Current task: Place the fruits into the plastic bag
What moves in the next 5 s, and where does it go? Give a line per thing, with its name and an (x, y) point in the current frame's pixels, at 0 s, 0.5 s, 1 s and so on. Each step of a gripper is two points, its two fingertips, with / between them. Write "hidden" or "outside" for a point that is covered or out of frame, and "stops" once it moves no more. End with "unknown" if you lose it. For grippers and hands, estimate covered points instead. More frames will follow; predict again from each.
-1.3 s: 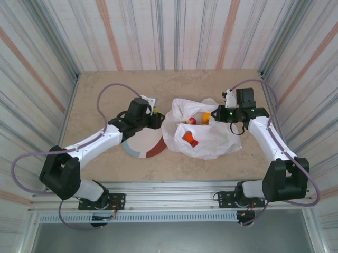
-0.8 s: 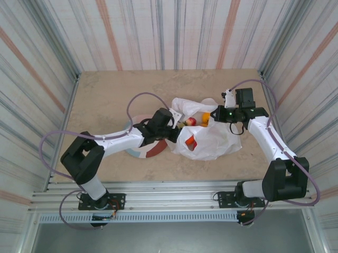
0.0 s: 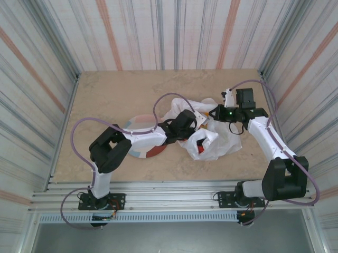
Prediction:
white plastic bag: (205, 130) (205, 130) (204, 129) (203, 129) (202, 129) (203, 127) (204, 119) (201, 107) (199, 105) (196, 100) (193, 96)
yellow fruit: (207, 118) (207, 118) (207, 118) (207, 118) (207, 118) (207, 117) (208, 115) hidden hidden (198, 105) (197, 97)
orange fruit: hidden hidden (192, 139) (190, 138) (190, 137) (191, 136) (195, 130) (199, 118) (194, 116) (191, 110) (189, 104)
red fruit: (200, 149) (197, 148) (196, 146) (195, 145) (195, 144) (196, 142) (198, 140) hidden hidden hidden hidden
robot's left gripper: (202, 132)/(211, 139) (199, 129)/(211, 138) (185, 121)/(197, 130) (168, 117)/(179, 125) (157, 126)/(169, 129) (169, 134)/(172, 134) (183, 118)/(184, 118) (185, 102)/(185, 102) (183, 104)/(183, 104) (179, 88)/(179, 88) (177, 92)/(177, 92)
robot's right gripper: (209, 114)/(209, 114) (210, 114)/(210, 114) (212, 113)/(212, 113) (212, 114)/(212, 114) (212, 114)/(212, 114) (212, 114)/(212, 114) (219, 107)/(219, 107) (226, 99)/(226, 99) (219, 102)/(219, 102) (220, 85)/(221, 85) (215, 89)/(215, 89)

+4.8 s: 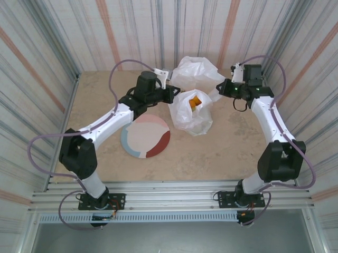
white plastic bag: (195, 94) (191, 99) (189, 98) (185, 98) (180, 99) stops
yellow fruit: (196, 100) (199, 93) (199, 93) hidden hidden hidden hidden hidden hidden hidden hidden
orange fruit: (191, 104) (186, 105) (182, 105) (178, 104) hidden hidden hidden hidden hidden hidden hidden
red fruit: hidden (192, 103) (183, 99) hidden hidden hidden hidden hidden hidden hidden hidden
robot's left gripper: (179, 90)/(179, 90) (174, 90)/(179, 91) (161, 87)/(173, 89) (143, 89)/(158, 91) (117, 100)/(137, 100) (101, 119)/(121, 116) (94, 125)/(113, 123) (101, 121)/(119, 120) (104, 118)/(122, 119) stops
robot's right gripper: (217, 87)/(217, 87) (214, 88)/(215, 88) (217, 79)/(222, 81) (220, 76)/(227, 78) (222, 85)/(237, 89) (230, 107)/(249, 112) (233, 121)/(251, 126) (226, 116)/(244, 118) stops

